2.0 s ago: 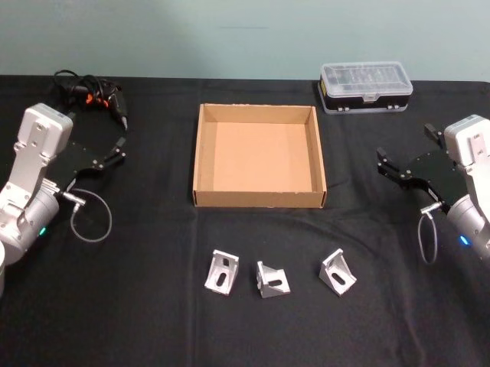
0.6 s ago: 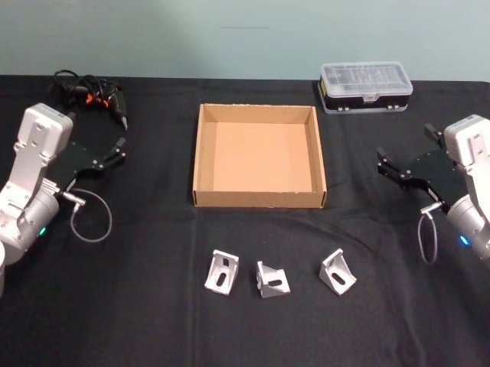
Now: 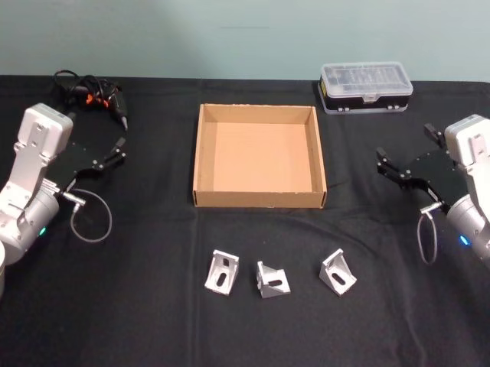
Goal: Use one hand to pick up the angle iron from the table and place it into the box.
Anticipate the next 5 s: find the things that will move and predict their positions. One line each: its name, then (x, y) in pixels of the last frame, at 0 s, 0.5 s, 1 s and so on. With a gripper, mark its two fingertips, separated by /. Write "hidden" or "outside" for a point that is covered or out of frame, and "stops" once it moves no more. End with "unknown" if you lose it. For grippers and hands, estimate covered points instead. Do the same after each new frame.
silver angle bracket: (338, 273) (338, 273) (338, 273) (338, 273) (338, 273) (338, 273) (338, 273) (339, 272) (342, 260) (346, 204) (324, 125)
robot's right gripper: (380, 153)/(425, 129) (365, 175)/(408, 148) (339, 246)/(373, 211) (328, 277)/(361, 246) (310, 279)/(345, 250) (303, 272)/(340, 243) (303, 270)/(339, 242) (310, 264)/(331, 247) (313, 262)/(329, 249) (317, 195)/(335, 184) (291, 110)/(310, 99)

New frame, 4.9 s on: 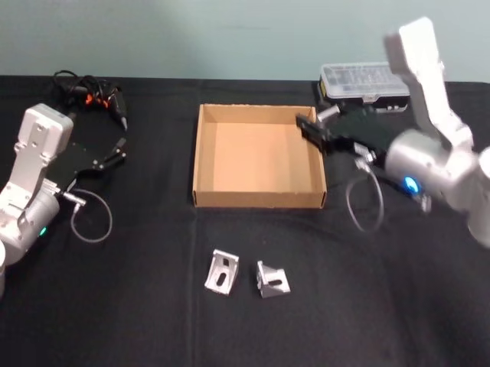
silver angle bracket: (332, 128) (289, 116) (266, 123) (262, 138) (262, 142) stops
robot's right gripper: (301, 120)/(319, 109) (258, 101)/(274, 90) (244, 125)/(259, 115) (242, 132)/(257, 122) (237, 135)/(262, 118) (233, 132)/(266, 110) (246, 115)/(281, 88) (270, 207)/(290, 166) (280, 287)/(280, 234) (264, 305)/(262, 252) (258, 304)/(259, 255)

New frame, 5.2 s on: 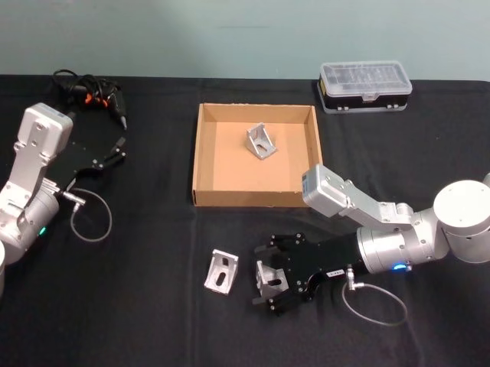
silver angle bracket: (273, 281) (272, 279) (270, 271) (271, 213) (275, 160) (277, 159) (279, 159) (280, 161) (280, 164) stops
robot's right gripper: (258, 305)/(259, 255) (257, 296)/(258, 262) (258, 290)/(258, 266) (252, 232)/(258, 210) (260, 148)/(270, 131) (263, 157)/(273, 141) (264, 165)/(274, 150) (264, 165)/(274, 150) (260, 171)/(277, 145) (257, 170)/(278, 139) (238, 150)/(258, 113)

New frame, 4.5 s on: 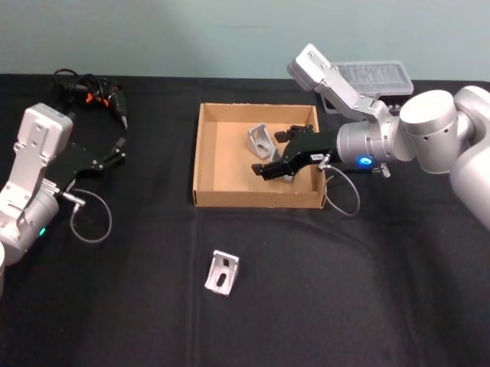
silver angle bracket: (222, 273) (222, 273) (222, 273) (222, 273) (222, 273) (222, 273) (223, 273) (225, 273) (227, 243) (230, 193) (234, 143)
robot's right gripper: (257, 170)/(278, 139) (238, 150)/(258, 113) (214, 236)/(223, 185) (217, 275)/(228, 228) (216, 282)/(230, 236) (216, 282)/(231, 238) (217, 277)/(229, 241) (221, 266)/(226, 251) (225, 260)/(226, 256) (222, 200)/(224, 196) (236, 124)/(239, 121)

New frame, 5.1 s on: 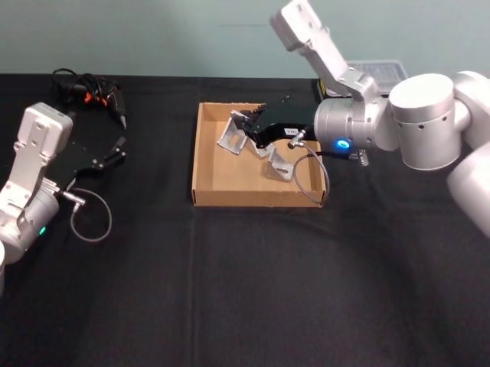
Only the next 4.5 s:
silver angle bracket: (234, 133) (236, 138) (237, 144) (238, 152) (240, 160) stops
robot's right gripper: (239, 123)/(242, 120) (243, 127)/(246, 124) (238, 135)/(241, 132) (239, 143)/(242, 140) (234, 146)/(244, 136) (227, 152)/(249, 127) (259, 115)/(294, 85) (302, 148)/(341, 120) stops

